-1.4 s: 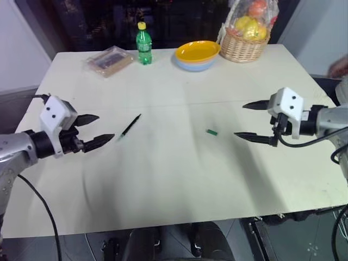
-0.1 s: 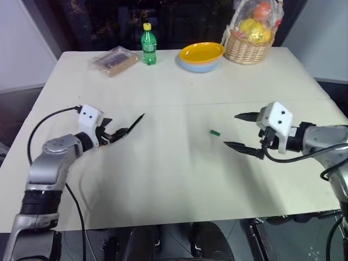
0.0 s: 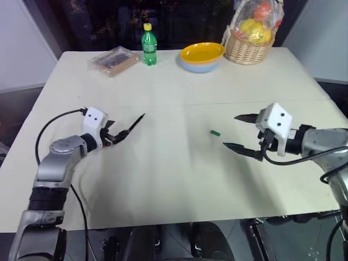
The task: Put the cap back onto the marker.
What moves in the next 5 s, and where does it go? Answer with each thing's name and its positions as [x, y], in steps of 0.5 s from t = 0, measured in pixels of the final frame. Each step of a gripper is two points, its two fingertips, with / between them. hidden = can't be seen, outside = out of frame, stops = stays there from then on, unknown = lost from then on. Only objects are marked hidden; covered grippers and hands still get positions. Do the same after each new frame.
black marker: [133, 127] [133, 126] [134, 126] [132, 127] [129, 113] [128, 121] [126, 127] [130, 131] [145, 128] [154, 127] [159, 127]
green marker cap: [215, 133] [215, 133] [214, 133] [213, 132] [214, 132] [212, 132] [212, 132] [212, 134] [206, 128] [198, 125] [193, 126]
left gripper: [116, 121]/[129, 131] [123, 123]/[132, 130] [129, 125]/[134, 129] [131, 128]/[133, 130] [127, 113]/[129, 116] [126, 122]/[128, 125] [124, 127]/[126, 131] [128, 131]/[130, 134] [142, 126]/[143, 130] [151, 125]/[151, 129] [155, 125]/[155, 129]
right gripper: [234, 117]/[222, 143] [235, 118]/[222, 143] [235, 118]/[222, 143] [234, 117]/[220, 142] [224, 119]/[212, 136] [219, 124]/[208, 139] [213, 128]/[206, 138] [210, 132]/[208, 137] [203, 126]/[203, 130] [195, 122]/[195, 127] [191, 124]/[190, 129]

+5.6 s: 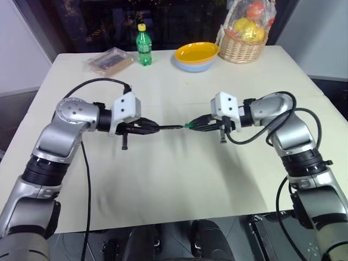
black marker: [163, 128] [166, 128] [166, 129] [165, 131] [163, 132] [160, 136] [159, 134] [158, 132] stops
green marker cap: [191, 126] [190, 127] [190, 129] [189, 131] [187, 133] [185, 136] [182, 133] [181, 129] stops
left gripper: [159, 126]/[160, 130] [162, 126]/[162, 130] [162, 128]/[163, 132] [161, 129]/[161, 133] [160, 131]/[160, 135] [157, 135]/[157, 139] [156, 133]/[156, 136] [155, 130]/[156, 135] stops
right gripper: [189, 123]/[189, 128] [188, 125]/[187, 129] [188, 127]/[188, 132] [187, 129]/[186, 134] [186, 131]/[185, 136] [183, 134]/[183, 139] [181, 130]/[181, 135] [178, 127]/[178, 132] [178, 126]/[178, 131] [178, 126]/[178, 131] [172, 126]/[174, 143]

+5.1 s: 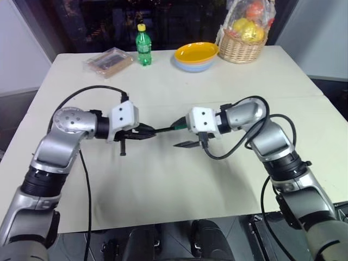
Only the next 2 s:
black marker: [158, 131] [141, 130] [113, 133] [100, 134] [98, 139]
green marker cap: [181, 127] [158, 122] [123, 118] [104, 118] [101, 126]
left gripper: [156, 130]/[157, 134] [136, 131]/[138, 135] [111, 135]/[114, 137] [97, 139]/[102, 139] [96, 144]/[100, 145]
right gripper: [170, 126]/[173, 146] [179, 104]/[181, 134] [195, 70]/[196, 107] [203, 68]/[204, 105] [202, 67]/[202, 105]

